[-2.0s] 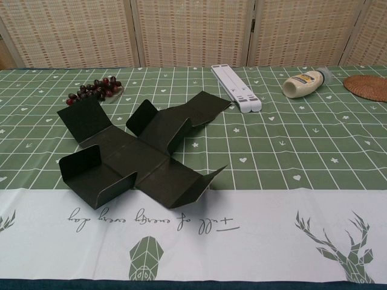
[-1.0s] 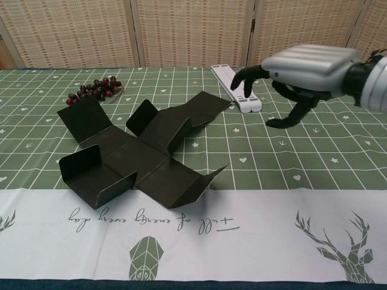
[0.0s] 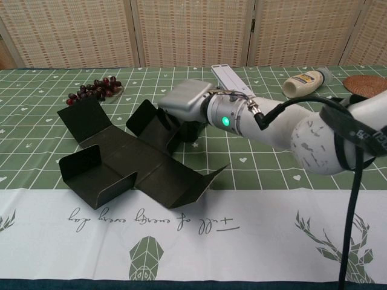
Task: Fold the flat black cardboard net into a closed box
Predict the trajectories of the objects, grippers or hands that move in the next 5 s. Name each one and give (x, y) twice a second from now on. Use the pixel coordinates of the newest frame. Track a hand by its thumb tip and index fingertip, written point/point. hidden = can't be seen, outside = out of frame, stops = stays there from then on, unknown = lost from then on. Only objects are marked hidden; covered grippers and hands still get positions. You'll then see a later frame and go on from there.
black cardboard box: (143, 148) (145, 129) (161, 130) (202, 157) (202, 157) (201, 156) (200, 153) (197, 155) (193, 159) (191, 160) (188, 160)
left robot hand: outside outside outside outside outside outside outside outside (13, 145)/(42, 78) (61, 165)/(94, 104) (92, 176)/(124, 114)
right robot hand: (183, 139)/(168, 128) (168, 122)/(154, 110) (184, 120)/(168, 109) (246, 151)/(223, 124) (266, 137)/(220, 89) (265, 141)/(227, 101) (252, 143)/(219, 112) (247, 143)/(220, 115) (242, 145)/(216, 114) (241, 147)/(215, 114) (237, 147)/(211, 114)

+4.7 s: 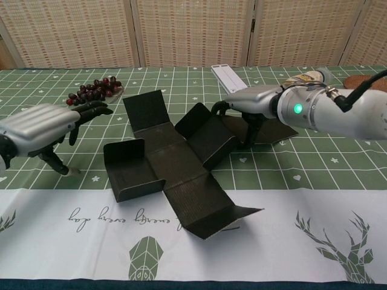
black cardboard box: (189, 161) (188, 158) (187, 159) (187, 165) (188, 167) (187, 168) (186, 166) (186, 164) (181, 160) (167, 147) (138, 116)
left robot hand: (79, 172)/(112, 112) (101, 179)/(132, 115) (125, 178)/(148, 109) (140, 171)/(151, 104) (140, 174)/(147, 118) (140, 179)/(152, 130) (143, 183)/(155, 136) (147, 185)/(155, 141) (146, 183)/(151, 139) (134, 168)/(138, 126) (106, 130)/(110, 95)
right robot hand: (240, 147)/(213, 115) (235, 146)/(209, 114) (227, 144)/(197, 112) (219, 141)/(179, 115) (216, 142)/(169, 122) (214, 144)/(162, 127) (211, 143)/(156, 128) (207, 142)/(151, 129) (202, 143)/(137, 119) (210, 124)/(155, 92) (249, 101)/(204, 55)

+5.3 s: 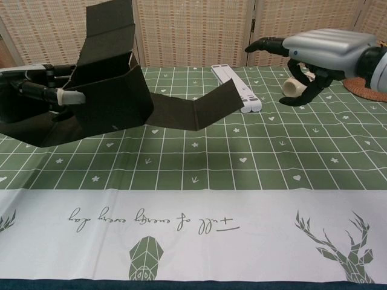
black cardboard box: (116, 91) (105, 61) (115, 65) (121, 88) (122, 96) (122, 107) (126, 119) (132, 129) stops
left robot hand: (84, 98)/(86, 71) (73, 63)/(77, 44) (84, 69)/(89, 48) (95, 103)/(98, 71) (102, 115)/(105, 80) (105, 126)/(108, 86) (114, 139)/(118, 98) (121, 149)/(125, 109) (121, 148)/(125, 110) (118, 146)/(122, 110) (117, 148)/(122, 111)
right robot hand: (281, 101)/(246, 50) (270, 137)/(237, 86) (223, 147)/(190, 97) (219, 141)/(189, 94) (222, 146)/(188, 98) (229, 146)/(188, 95) (219, 149)/(175, 97) (201, 154)/(156, 100) (192, 158)/(146, 94) (190, 158)/(143, 84) (184, 150)/(138, 73)

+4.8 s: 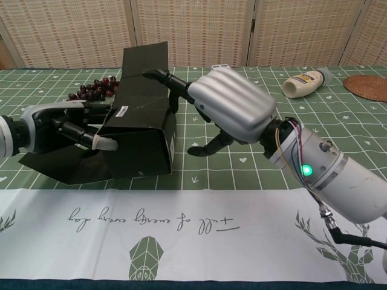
black cardboard box: (130, 126) (132, 130) (140, 137) (146, 145) (148, 149) (149, 149) (150, 150) (149, 149) (146, 145) (144, 147) (144, 152)
left robot hand: (117, 146)/(121, 110) (117, 151)/(123, 114) (128, 166)/(133, 121) (133, 178)/(140, 131) (135, 179)/(142, 131) (135, 179)/(143, 130) (135, 179)/(144, 130) (135, 178)/(143, 130) (130, 169)/(139, 119) (115, 151)/(129, 100) (94, 142)/(109, 91)
right robot hand: (188, 151)/(143, 74) (179, 147)/(132, 71) (172, 150)/(123, 82) (178, 166)/(139, 129) (179, 170)/(141, 140) (178, 173)/(145, 151) (178, 176)/(150, 159) (178, 174)/(149, 153) (197, 162)/(159, 125) (238, 149)/(192, 96) (238, 176)/(204, 117)

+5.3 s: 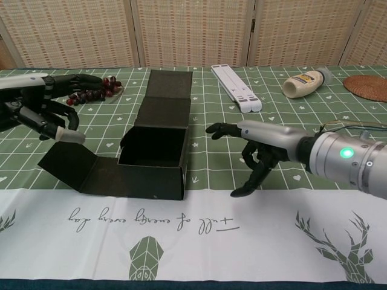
black cardboard box: (144, 149) (137, 150) (129, 150) (140, 130) (158, 90) (160, 67) (146, 73) (145, 81) (148, 94) (156, 110) (162, 124)
left robot hand: (84, 138)/(101, 86) (76, 135)/(94, 83) (70, 133)/(89, 81) (63, 117)/(79, 61) (44, 100)/(42, 38) (43, 90)/(23, 27) (72, 83)/(41, 21) (80, 81)/(63, 8) (91, 87)/(86, 11) (118, 114)/(130, 69) (128, 138)/(146, 112)
right robot hand: (232, 195)/(206, 130) (180, 194)/(177, 133) (162, 195)/(168, 136) (165, 168)/(175, 118) (179, 124)/(197, 91) (182, 101)/(204, 79) (174, 112)/(197, 86) (167, 124)/(191, 93) (162, 137)/(186, 100) (170, 151)/(187, 109) (177, 165)/(189, 119)

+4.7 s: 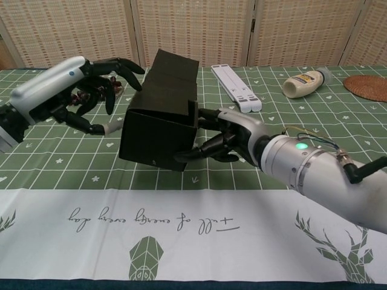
black cardboard box: (160, 115) (164, 129) (168, 135) (171, 140) (169, 135) (169, 130) (166, 135) (170, 144) stops
left robot hand: (124, 123)/(140, 89) (130, 147)/(149, 126) (136, 155)/(151, 135) (141, 161)/(153, 142) (129, 170)/(154, 122) (112, 169)/(142, 96) (103, 163)/(131, 84) (107, 165)/(127, 92) (116, 181)/(130, 120) (139, 183)/(143, 129) (149, 180)/(149, 131)
right robot hand: (175, 157)/(189, 112) (178, 170)/(189, 123) (180, 174)/(190, 126) (182, 177)/(191, 127) (180, 173)/(191, 125) (180, 169)/(191, 121) (180, 170)/(189, 119) (206, 168)/(208, 110) (247, 93)/(251, 43) (260, 78)/(263, 32) (262, 92)/(266, 48)

